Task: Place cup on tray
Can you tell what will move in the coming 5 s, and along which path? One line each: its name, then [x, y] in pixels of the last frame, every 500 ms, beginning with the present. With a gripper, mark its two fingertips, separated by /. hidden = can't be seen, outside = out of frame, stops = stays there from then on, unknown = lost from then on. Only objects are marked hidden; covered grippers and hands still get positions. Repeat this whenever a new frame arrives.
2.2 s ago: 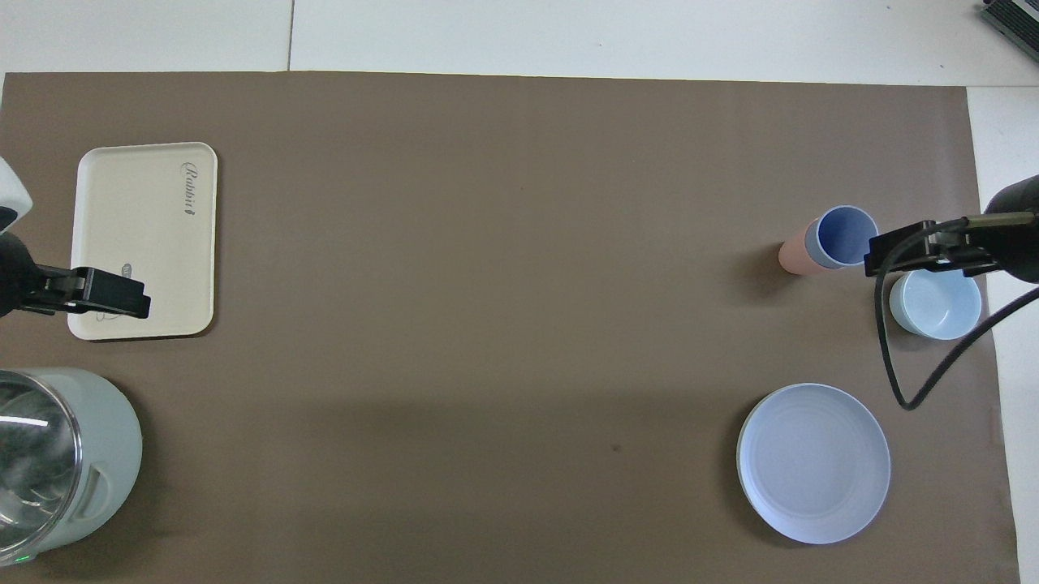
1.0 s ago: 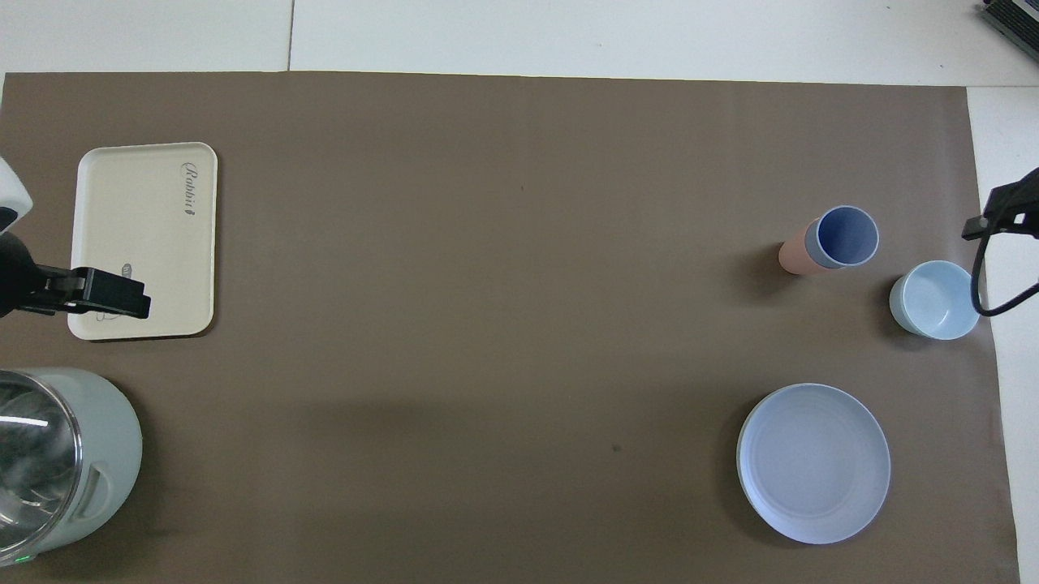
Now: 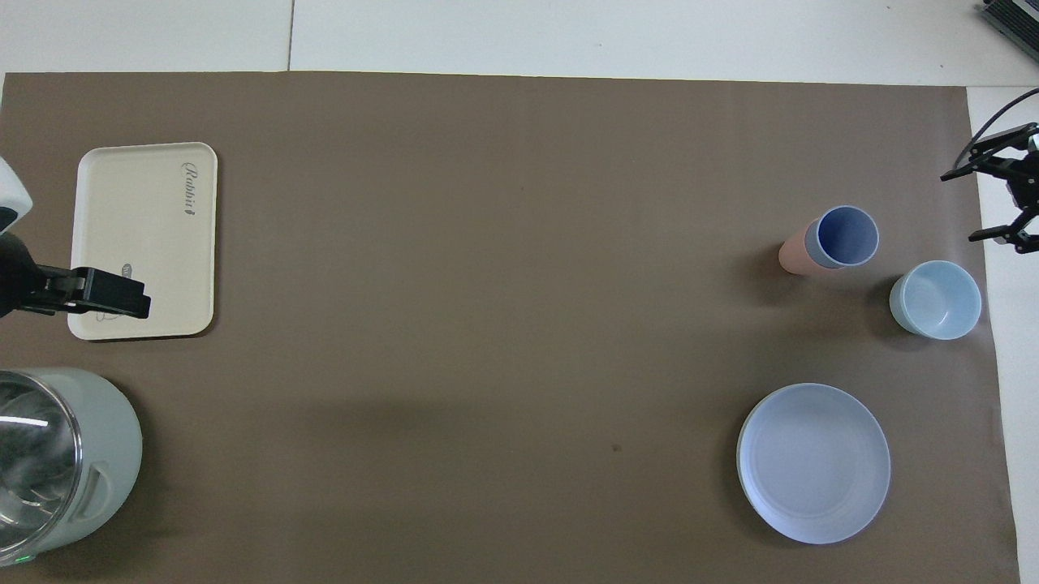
blue cup: [830, 242] [830, 242] [830, 242] [830, 242] [828, 243] [825, 242] [802, 233] [709, 229] [599, 252] [531, 268] [508, 271]
pink cup: [818, 245] [818, 245] [818, 245] [818, 245] [817, 246] [814, 246] [793, 240] [707, 237] [607, 258] [545, 271] [525, 272]
robot's left gripper: [141, 306]/[53, 305] [141, 306]/[53, 305] [141, 306]/[53, 305] [141, 306]/[53, 305] [141, 306]/[53, 305] [141, 306]/[53, 305] [141, 306]/[53, 305] [141, 306]/[53, 305] [141, 304]/[53, 302] [189, 258]/[106, 260] [405, 237]/[334, 277]
robot's right gripper: [973, 233]/[947, 178] [914, 229]/[889, 181] [862, 250]/[843, 201] [833, 276]/[818, 226] [810, 278]/[802, 228] [794, 277]/[790, 233] [776, 268]/[771, 222] [687, 274]/[683, 223] [594, 302]/[587, 249] [544, 313]/[541, 256] [528, 309]/[524, 249]

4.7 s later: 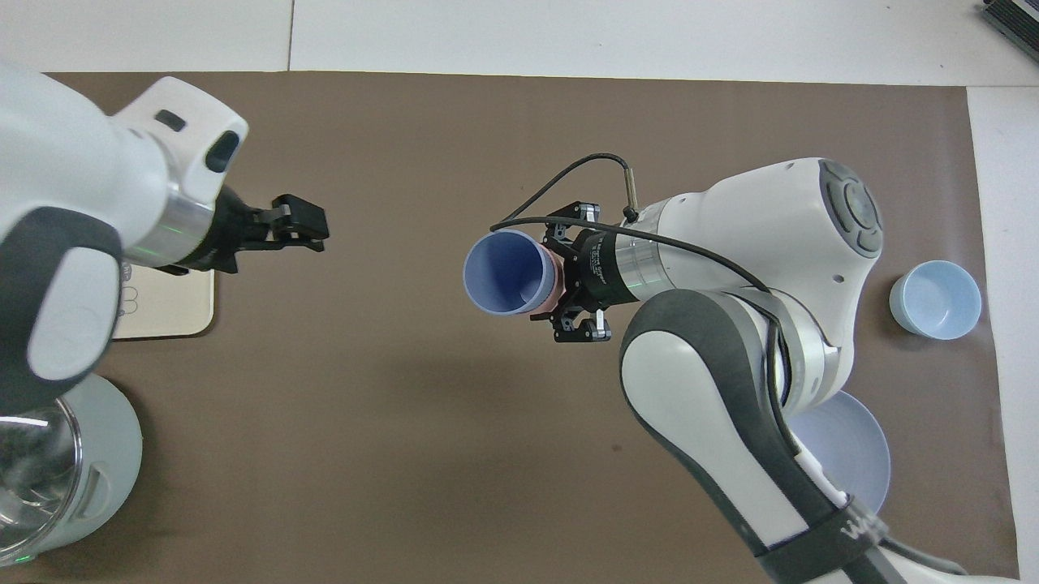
blue cup: [513, 273] [505, 269] [505, 269] [499, 268] [465, 252] [305, 223] [169, 228] [138, 238] [127, 242] [127, 242] hidden
pink cup: [529, 274] [521, 271] [521, 271] [521, 271] [524, 268] [559, 252] [685, 221] [764, 238] [803, 244] [810, 246] [813, 247]
robot's left gripper: [313, 241]/[233, 261] [404, 225]/[338, 273] [487, 249]/[432, 289] [467, 273]/[461, 278] [436, 272]/[432, 275] [245, 236]/[242, 239] [118, 226]/[114, 227] [83, 239]/[80, 240] [95, 234]/[68, 238] [136, 236]/[65, 231] [232, 279]/[157, 276]
robot's right gripper: [536, 313]/[531, 254] [527, 309]/[524, 249] [527, 309]/[524, 250] [528, 308]/[525, 249] [528, 306]/[525, 247] [562, 285]/[563, 227] [683, 255]/[688, 204] [757, 270]/[760, 224] [777, 273]/[779, 228] [784, 273]/[787, 229] [797, 282]/[803, 227]

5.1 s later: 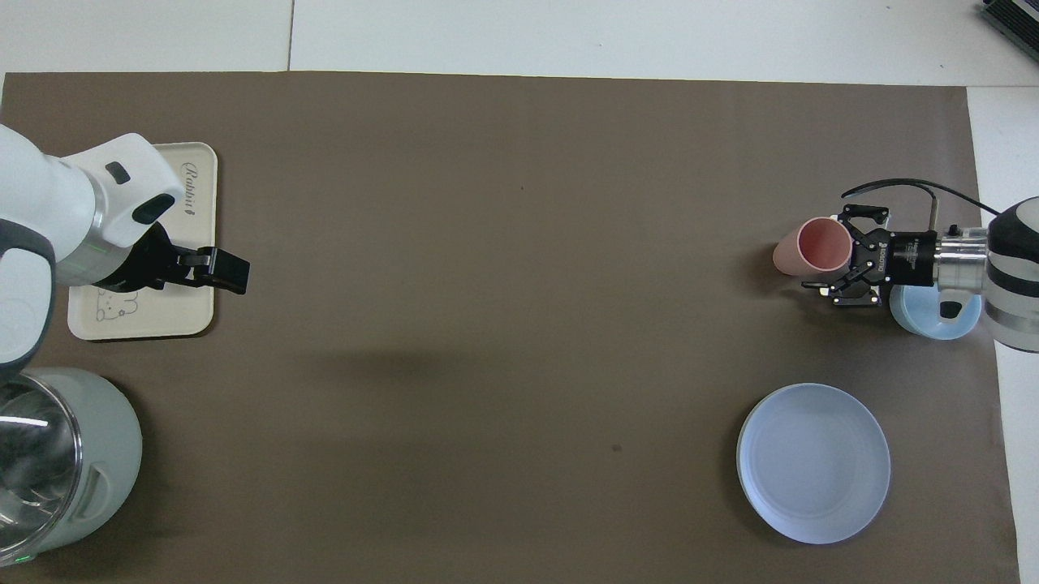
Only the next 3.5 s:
robot's left gripper: [240, 284]/[164, 281] [206, 270]/[124, 269] [192, 274]/[106, 274] [178, 281]/[92, 282] stops
robot's right gripper: [802, 282]/[809, 227] [857, 297]/[852, 241] [925, 294]/[880, 253] [855, 288]/[792, 269] [859, 277]/[784, 268] [922, 248]/[838, 236] [910, 249]/[824, 244] [927, 250]/[838, 245]

